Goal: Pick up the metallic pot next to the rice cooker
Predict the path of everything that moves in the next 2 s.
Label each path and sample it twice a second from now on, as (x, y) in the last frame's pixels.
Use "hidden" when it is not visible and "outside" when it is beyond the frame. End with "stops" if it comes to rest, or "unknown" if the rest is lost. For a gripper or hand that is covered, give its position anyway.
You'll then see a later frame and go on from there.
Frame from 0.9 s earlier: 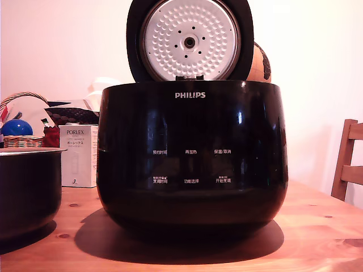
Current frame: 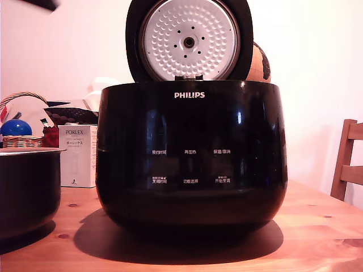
dark metallic pot: (17, 192) (17, 192) (17, 192) (11, 191) (5, 191)

